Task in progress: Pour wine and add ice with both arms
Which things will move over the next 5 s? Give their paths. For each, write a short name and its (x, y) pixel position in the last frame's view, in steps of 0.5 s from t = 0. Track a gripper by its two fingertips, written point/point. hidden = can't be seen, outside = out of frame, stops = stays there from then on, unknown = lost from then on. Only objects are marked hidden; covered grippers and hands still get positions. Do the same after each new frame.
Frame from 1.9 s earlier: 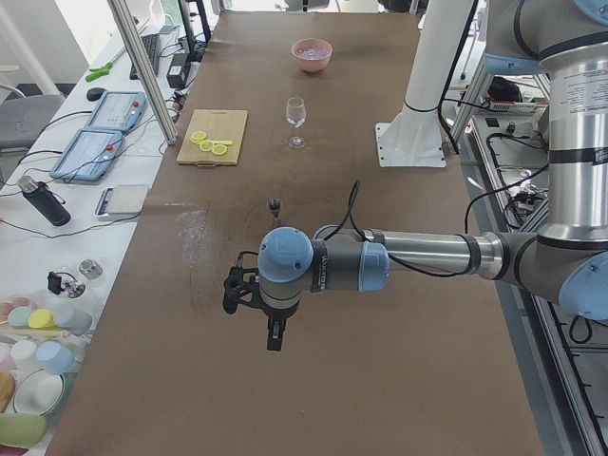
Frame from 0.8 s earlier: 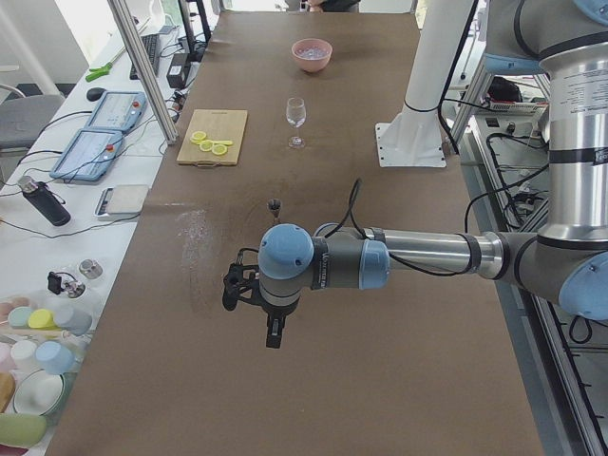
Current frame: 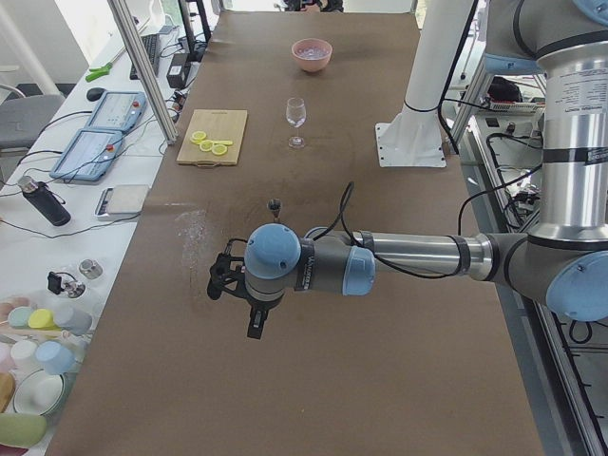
robot's left gripper: (255, 327)/(264, 290) (233, 308)/(241, 271) (225, 290)/(241, 256) (230, 243)/(244, 211) (243, 216)/(257, 188) (263, 209)/(275, 183) (273, 213)/(283, 191) (280, 211)/(289, 193) (282, 205)/(290, 185) (280, 207)/(286, 186) (279, 212)/(283, 190)

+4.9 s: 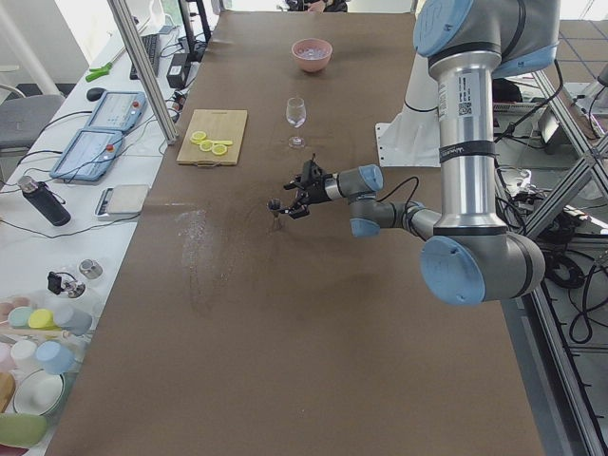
robot's left gripper: (279, 211)/(284, 190) (279, 213)/(283, 192) (280, 220)/(283, 200) (278, 223)/(282, 203) (277, 224)/(281, 205) (276, 222)/(282, 203) (276, 223)/(281, 205) (273, 224)/(279, 206) (271, 222)/(275, 208) stops

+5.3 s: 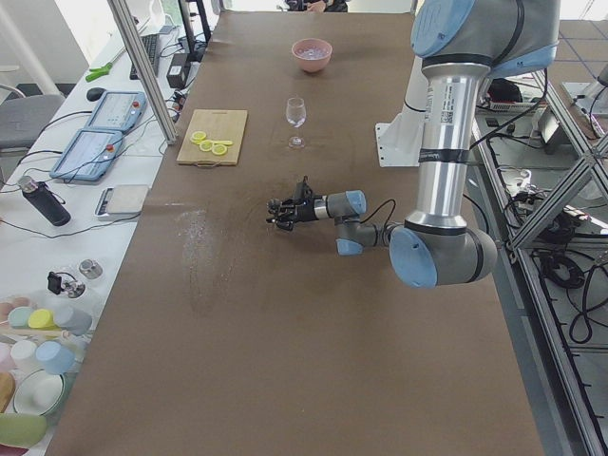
steel jigger: (275, 214) (275, 214) (275, 210) (276, 200) (277, 188) (278, 176) (282, 167) (286, 158) (291, 148) (296, 137) (299, 125)
robot's left gripper: (267, 221)/(269, 212) (267, 219)/(268, 213) (267, 216)/(268, 211) (267, 206)/(269, 202) (268, 190)/(270, 187) (270, 178)/(272, 175) (272, 172)/(275, 170) (282, 163)/(286, 161) (292, 151)/(296, 150) (292, 140)/(296, 139) (292, 126)/(297, 124)

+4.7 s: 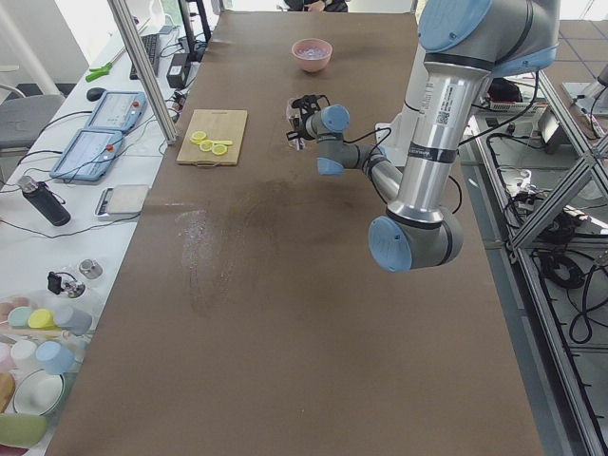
steel jigger: (297, 134) (299, 120) (299, 117) (299, 116) (299, 115) (299, 112) (298, 109) (297, 106) stops
robot's left gripper: (292, 135)/(296, 134) (294, 123)/(298, 122) (295, 119)/(300, 118) (295, 119)/(299, 119) (294, 120)/(299, 120) (294, 117)/(299, 117) (296, 116)/(300, 115) (294, 113)/(299, 113) (293, 112)/(297, 112) stops

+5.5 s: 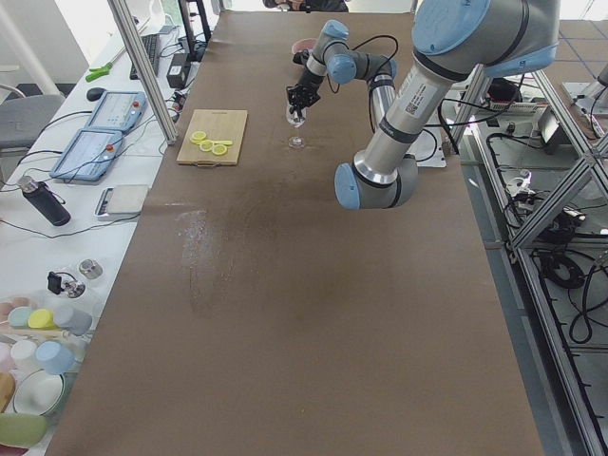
steel jigger: (297, 105) (297, 104) (297, 102) (297, 100) (297, 99) (297, 97) (298, 95) (298, 93) (299, 90) (293, 90) (278, 100)
robot's left gripper: (291, 114)/(295, 115) (292, 113)/(296, 114) (291, 113)/(295, 114) (290, 110)/(294, 111) (291, 109)/(295, 111) (291, 108)/(295, 109) (291, 106)/(295, 108) (292, 105)/(296, 107) (292, 100)/(296, 102) (289, 96)/(294, 97) (273, 102)/(278, 103)

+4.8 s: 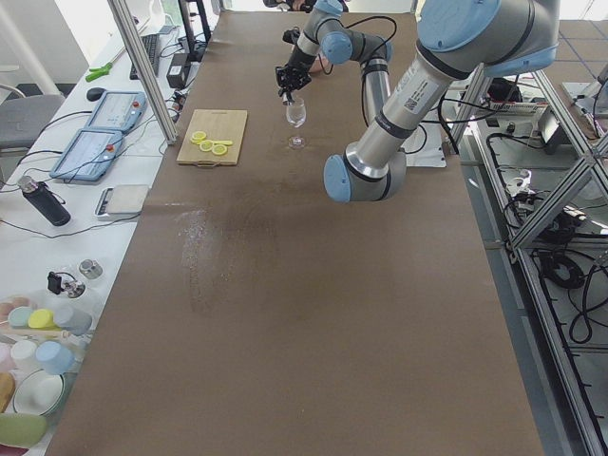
steel jigger: (286, 90) (267, 114) (260, 141) (258, 156) (256, 168) (269, 175) (280, 180) (280, 187) (282, 193) (282, 197) (283, 200)
robot's left gripper: (280, 97)/(284, 98) (261, 119)/(266, 119) (253, 146)/(257, 144) (254, 166)/(258, 163) (253, 176)/(257, 172) (265, 180)/(268, 176) (273, 185)/(276, 181) (273, 192)/(276, 189) (275, 198)/(277, 194) (276, 204)/(279, 201) (277, 207)/(280, 203)

